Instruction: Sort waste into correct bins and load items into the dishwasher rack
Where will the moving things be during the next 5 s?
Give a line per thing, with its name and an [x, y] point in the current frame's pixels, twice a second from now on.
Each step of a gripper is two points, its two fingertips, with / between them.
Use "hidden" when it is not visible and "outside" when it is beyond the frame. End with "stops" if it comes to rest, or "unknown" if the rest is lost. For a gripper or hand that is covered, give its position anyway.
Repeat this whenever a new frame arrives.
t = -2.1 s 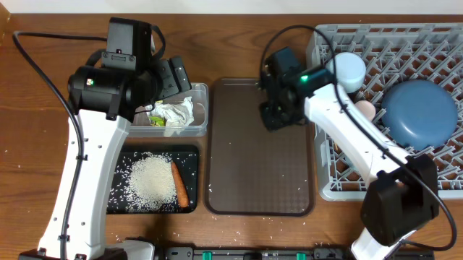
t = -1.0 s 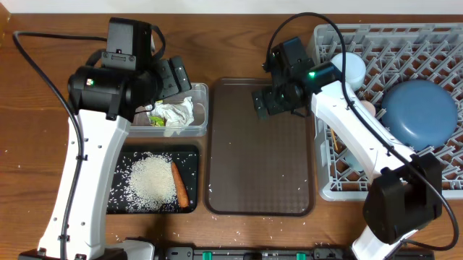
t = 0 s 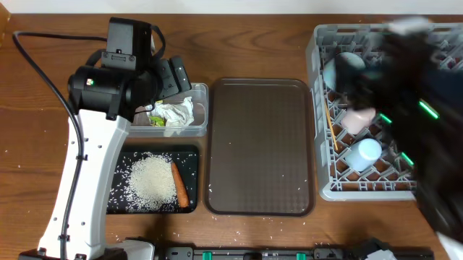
robot's left gripper: [146, 89]/[183, 76] [146, 89]/[183, 76] [146, 89]/[183, 76] [146, 89]/[183, 76] [146, 89]/[183, 76] [146, 89]/[183, 76] [146, 89]/[183, 76] [146, 89]/[183, 76] [146, 89]/[183, 76] [103, 107]/[146, 90] [101, 164]/[139, 152]
robot's right gripper: [340, 52]/[401, 40] [403, 146]/outside [381, 142]/[426, 149] [363, 137]/[398, 146] [352, 143]/[388, 151] [348, 145]/[389, 149] [342, 148]/[383, 147] stops

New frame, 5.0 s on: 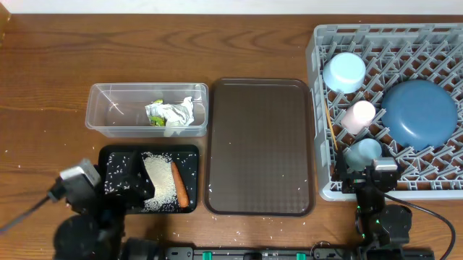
robot's left gripper: [101, 164]/[139, 152] [127, 142]/[158, 137] [135, 147]/[165, 142] [139, 147]/[174, 148] stops

